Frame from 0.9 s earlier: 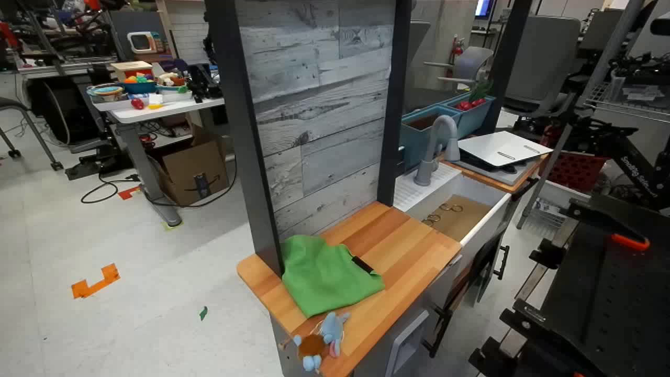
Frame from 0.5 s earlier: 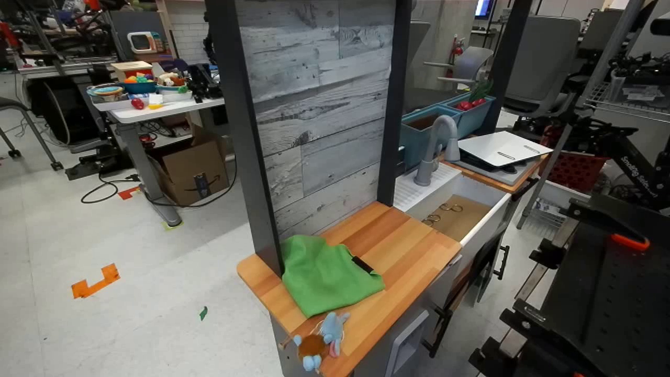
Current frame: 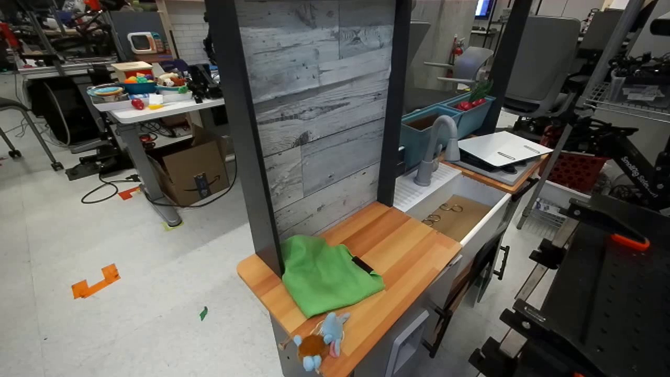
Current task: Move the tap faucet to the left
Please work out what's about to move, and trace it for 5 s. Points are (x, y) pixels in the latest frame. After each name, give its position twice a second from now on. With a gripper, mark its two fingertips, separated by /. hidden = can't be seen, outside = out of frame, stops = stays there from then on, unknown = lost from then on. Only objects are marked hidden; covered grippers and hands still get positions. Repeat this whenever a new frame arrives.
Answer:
gripper: outside (481, 52)/(436, 53) (454, 97)/(416, 101) (449, 107)/(412, 112) (456, 115)/(421, 123) (472, 121)/(437, 130) (475, 121)/(442, 127) (465, 137)/(447, 140) (455, 145)/(441, 147) (452, 148)/(442, 148) (448, 148)/(437, 147)

